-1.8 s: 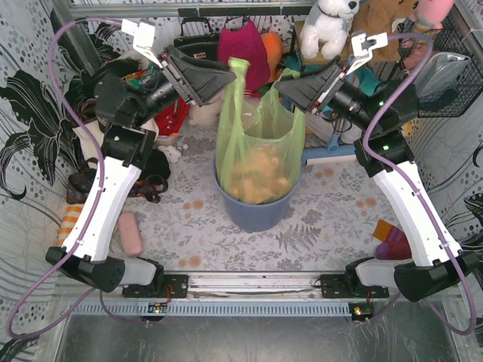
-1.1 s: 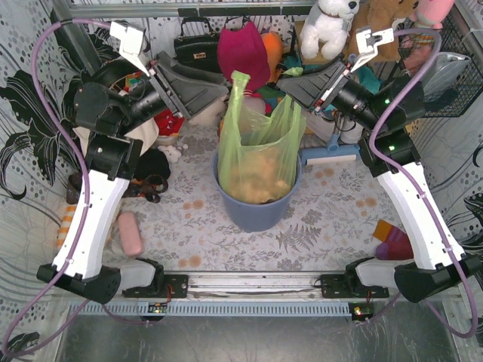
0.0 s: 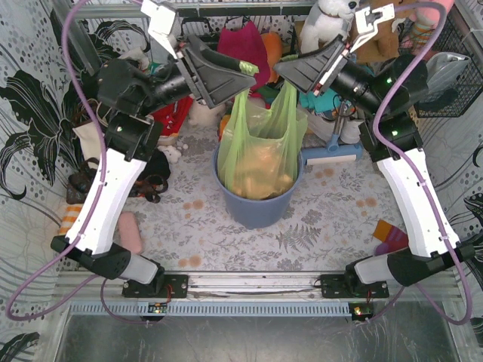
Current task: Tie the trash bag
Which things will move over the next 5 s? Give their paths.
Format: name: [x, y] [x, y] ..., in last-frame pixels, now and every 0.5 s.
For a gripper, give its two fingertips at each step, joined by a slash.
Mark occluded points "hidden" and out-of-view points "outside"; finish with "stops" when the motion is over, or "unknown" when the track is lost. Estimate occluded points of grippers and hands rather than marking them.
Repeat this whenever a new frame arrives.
green plastic trash bag: [260, 142] [262, 139] [255, 131] [250, 133] stops
blue trash bin: [258, 178] [264, 173] [257, 169] [250, 171] [249, 169] stops
robot's left gripper: [247, 64]/[250, 76] [250, 76]/[253, 83] [238, 38]/[239, 48] [238, 56]/[242, 59] [229, 59]/[231, 66] [231, 65]/[235, 70] [239, 81]/[245, 84] [251, 64]/[254, 67] [238, 66]/[239, 66] [229, 58]/[229, 58] [223, 48]/[223, 48]
robot's right gripper: [277, 65]/[282, 61] [260, 87]/[265, 84] [258, 66]/[262, 60] [249, 78]/[255, 76] [250, 73]/[255, 71] [249, 78]/[254, 76] [254, 83]/[255, 83] [257, 78]/[257, 78] [264, 75]/[264, 75] [268, 62]/[268, 62] [264, 54]/[264, 54]

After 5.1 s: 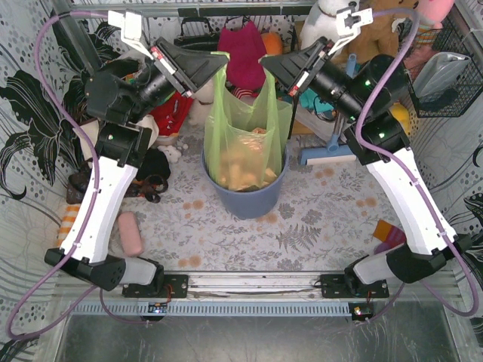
robot's left gripper: [221, 54]/[221, 54] [222, 45]/[222, 45] [215, 72]/[219, 73] [195, 64]/[203, 71] [245, 92]/[245, 99] [233, 81]/[242, 90] [236, 76]/[247, 88] [250, 68]/[260, 87] [254, 74]/[261, 86] [253, 74]/[257, 81] [254, 77]/[254, 77]
robot's right gripper: [264, 59]/[264, 59] [261, 57]/[261, 57] [264, 74]/[264, 74] [269, 75]/[273, 74] [267, 71]/[270, 70] [264, 71]/[269, 70] [262, 73]/[262, 73] [262, 70]/[262, 70] [260, 71]/[260, 71] [261, 76]/[261, 76] [262, 76]/[262, 76]

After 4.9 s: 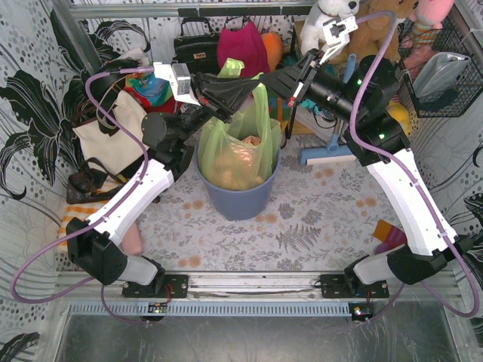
robot's left gripper: [254, 77]/[254, 77] [252, 94]/[252, 94] [253, 106]/[253, 106] [254, 109]/[254, 109] [253, 110]/[253, 110] [253, 110]/[253, 110] [253, 110]/[253, 110] [254, 109]/[254, 109] [254, 109]/[254, 109] [252, 103]/[252, 103] [244, 100]/[244, 100]
robot's right gripper: [262, 76]/[262, 76] [261, 68]/[268, 64] [233, 67]/[238, 55] [227, 79]/[231, 63] [228, 67]/[230, 61] [228, 60]/[228, 60] [218, 69]/[219, 62] [225, 78]/[228, 61] [221, 73]/[222, 71] [222, 64]/[222, 64] [242, 69]/[242, 69]

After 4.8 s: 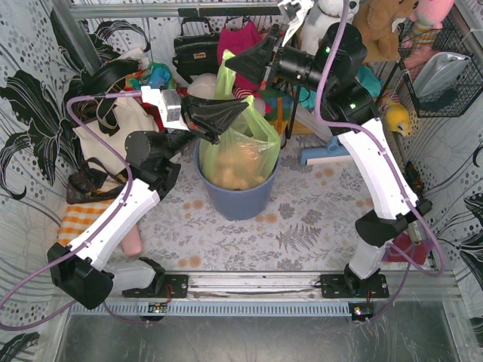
green plastic trash bag: [238, 137] [238, 143] [239, 149] stops
robot's right gripper: [229, 61]/[229, 61] [259, 86]/[259, 86] [266, 113]/[266, 113] [261, 129]/[261, 129] [261, 136]/[261, 136] [248, 145]/[248, 145] [239, 144]/[239, 144] [238, 142]/[238, 142] [237, 137]/[237, 137] [241, 130]/[241, 130] [244, 123]/[244, 123]

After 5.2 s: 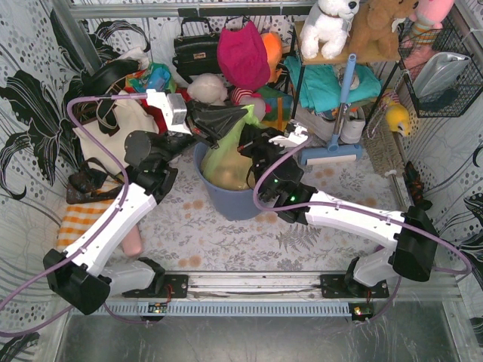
robot's left gripper: [245, 106]/[245, 106] [245, 115]/[245, 115] [223, 108]/[231, 120] [206, 101]/[214, 110] [224, 100]/[229, 112] [228, 104]/[229, 112] [229, 104]/[231, 113] [232, 111]/[232, 111] [228, 123]/[228, 124] [233, 134]/[233, 135] [233, 144]/[233, 145]
robot's right gripper: [246, 120]/[246, 120] [248, 115]/[248, 115] [249, 115]/[249, 115] [249, 115]/[249, 115] [248, 116]/[248, 116] [247, 117]/[247, 117] [247, 118]/[247, 118] [246, 118]/[246, 118] [240, 115]/[240, 115] [231, 115]/[231, 115] [229, 118]/[229, 118]

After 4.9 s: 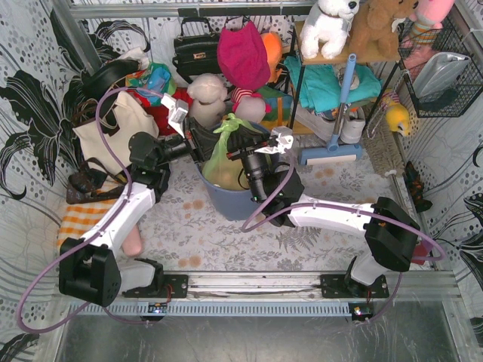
robot's left gripper: [234, 141]/[234, 142] [228, 148]/[230, 153] [198, 114]/[209, 122] [214, 111]/[224, 116] [221, 117]/[234, 125] [219, 129]/[233, 138] [210, 131]/[225, 139] [198, 129]/[213, 134] [206, 129]/[219, 131] [214, 128]/[214, 128] [216, 121]/[216, 121]
robot's right gripper: [230, 118]/[230, 118] [226, 120]/[226, 120] [222, 124]/[222, 124] [222, 124]/[222, 124] [222, 125]/[222, 125] [220, 128]/[220, 128] [217, 130]/[217, 130] [213, 132]/[213, 132] [210, 135]/[210, 135] [210, 134]/[210, 134] [213, 142]/[220, 137]

